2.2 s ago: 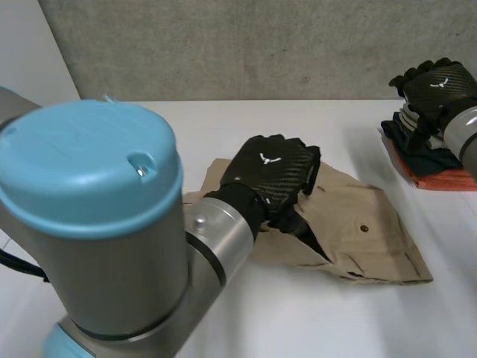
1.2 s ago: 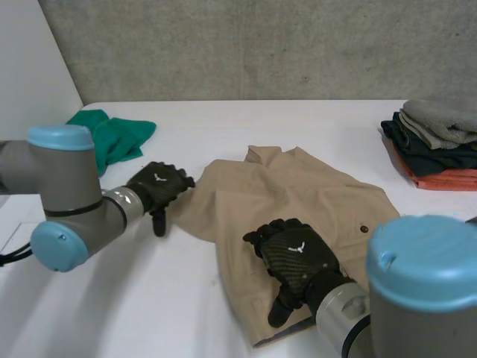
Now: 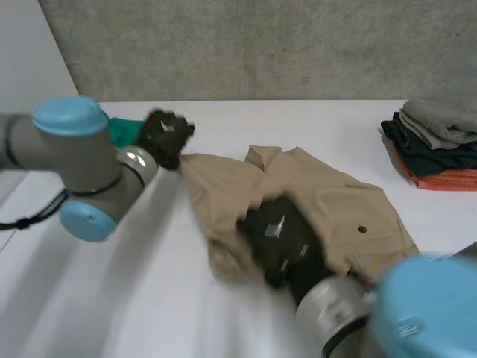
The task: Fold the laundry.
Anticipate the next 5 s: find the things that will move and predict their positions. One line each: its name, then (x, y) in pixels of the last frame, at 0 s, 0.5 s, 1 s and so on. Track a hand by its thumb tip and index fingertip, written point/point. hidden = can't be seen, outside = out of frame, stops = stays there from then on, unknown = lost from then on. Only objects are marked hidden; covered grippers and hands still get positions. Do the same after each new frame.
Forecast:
khaki shorts: (296, 219) (276, 60) (251, 142) (250, 186) (244, 190) (239, 193) (235, 195) (233, 195) (233, 196) (252, 229) (268, 225)
left robot hand: (174, 166)/(186, 146) outside outside (174, 78)/(181, 4) (163, 117)/(170, 62) (151, 157)/(159, 120) (136, 184)/(145, 149) (160, 237)/(169, 191) (173, 271)/(182, 239) (153, 308)/(175, 276) (168, 250)/(190, 217)
right robot hand: (272, 282)/(244, 235) outside (399, 52)/(399, 26) (353, 121)/(363, 57) (353, 157)/(353, 107) (353, 193)/(343, 156) (354, 224)/(334, 192) (343, 226)/(321, 196) (344, 221)/(325, 198) (377, 257)/(350, 232) (377, 232)/(351, 197)

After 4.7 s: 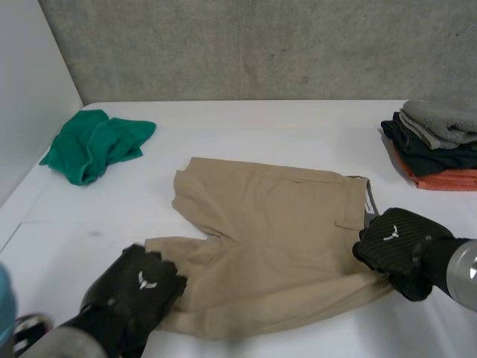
khaki shorts: (265, 251) (270, 207) (275, 194) (295, 200) (272, 204) (265, 210) (264, 214) (259, 213) (251, 206) (289, 155) (421, 48)
left robot hand: (145, 336)/(175, 302) (183, 193)/(200, 161) (195, 144)/(211, 89) (200, 156)/(219, 86) (179, 159)/(193, 80) (216, 202)/(227, 131) (245, 210)/(260, 144) (244, 179)/(273, 107) (257, 186)/(301, 114) (254, 168)/(299, 88) (242, 130)/(285, 39)
right robot hand: (395, 283)/(361, 257) (365, 197)/(344, 156) (366, 208)/(345, 154) (407, 201)/(394, 172) (265, 235)/(239, 212) (273, 231)/(249, 189) (308, 225)/(283, 165) (300, 230)/(273, 169) (281, 229)/(263, 172) (321, 160)/(311, 126) (444, 39)/(446, 11)

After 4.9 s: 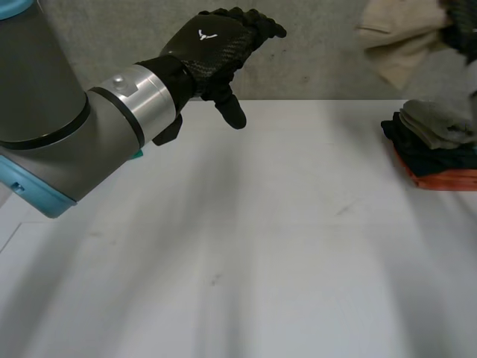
khaki shorts: (414, 31) (450, 113) (449, 110) stops
green towel: (96, 145) (96, 145) (96, 145) (96, 145) (96, 145) (101, 143) (113, 142) (137, 142) (139, 142) stops
left robot hand: (241, 125)/(284, 34) (246, 148)/(290, 62) (253, 147)/(299, 57) (177, 42)/(218, 0) (69, 155)/(86, 104) (84, 145)/(97, 114) (114, 139)/(125, 108) (163, 140)/(178, 79) (121, 154)/(134, 110) (112, 155)/(122, 126) (104, 157)/(110, 142)
right robot hand: (444, 39)/(446, 11) outside outside outside (334, 217)/(295, 156) (340, 222)/(302, 161) (348, 221)/(312, 158) (360, 209)/(328, 144) (360, 212)/(328, 148) (358, 217)/(327, 154) (357, 222)/(326, 160)

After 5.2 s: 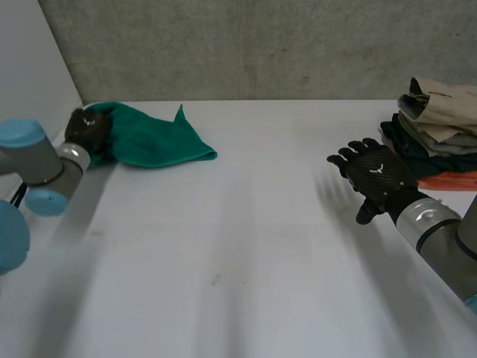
green towel: (142, 137) (177, 165) (233, 227) (203, 175) (209, 143) (254, 180) (248, 131) (250, 186) (244, 196) (244, 196) (246, 169)
left robot hand: (104, 150)/(110, 131) (179, 90)/(185, 66) (265, 141)/(275, 113) (223, 83)/(232, 50) (123, 51)/(129, 22) (132, 119)/(140, 98) (124, 118)/(133, 98) (140, 217)/(157, 190) (114, 248)/(130, 187) (112, 251)/(122, 215) (79, 172)/(90, 145)
right robot hand: (360, 221)/(329, 158) (365, 214)/(334, 151) (339, 212)/(318, 150) (261, 218)/(263, 162) (334, 130)/(323, 98) (366, 135)/(346, 112) (370, 127)/(351, 103) (356, 209)/(333, 183) (357, 227)/(335, 201) (357, 230)/(335, 203) (376, 188)/(353, 160)

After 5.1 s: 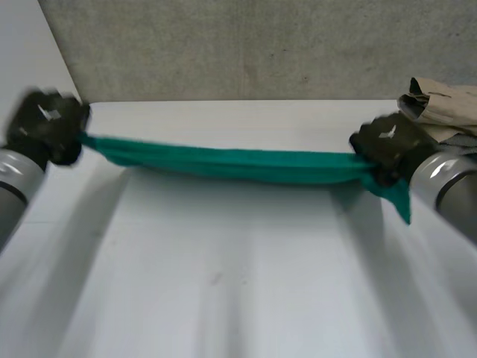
green towel: (246, 164) (259, 103) (248, 68) (245, 138) (249, 198) (252, 238) (252, 223) (253, 220) (256, 219) (257, 224) (256, 233)
left robot hand: (73, 157)/(83, 131) (63, 78)/(73, 64) (93, 59)/(101, 48) (106, 157)/(114, 134) (87, 230)/(106, 200) (78, 275)/(105, 240) (120, 202)/(136, 169) (131, 196)/(152, 138) (140, 207)/(161, 139) (142, 215)/(164, 144) (138, 212)/(160, 138)
right robot hand: (380, 179)/(357, 151) (414, 88)/(390, 68) (384, 71)/(368, 54) (365, 174)/(355, 154) (402, 234)/(385, 212) (433, 263)/(402, 236) (393, 201)/(372, 168) (390, 207)/(366, 160) (408, 230)/(388, 198) (356, 252)/(330, 224) (257, 285)/(213, 248)

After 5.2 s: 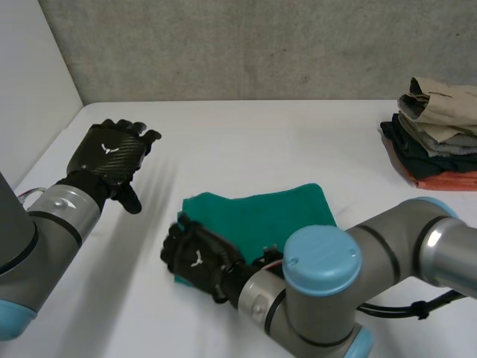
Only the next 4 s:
khaki shorts: (449, 110) (449, 110) (449, 110) (449, 110) (449, 110) (449, 110) (449, 110) (449, 110) (447, 120)
green towel: (256, 236) (261, 236) (243, 239) (229, 242) (231, 242) (230, 242) (222, 228) (308, 98) (419, 72)
left robot hand: (136, 211)/(159, 135) (160, 214)/(187, 138) (168, 213)/(192, 136) (178, 218)/(198, 142) (198, 234)/(216, 161) (230, 223)/(268, 148) (244, 207)/(295, 133) (226, 173)/(274, 93) (217, 170)/(261, 88)
right robot hand: (218, 298)/(167, 257) (322, 241)/(289, 198) (280, 265)/(241, 224) (244, 277)/(201, 225) (265, 267)/(231, 206) (263, 278)/(230, 215) (249, 260)/(221, 211) (342, 110)/(323, 81) outside

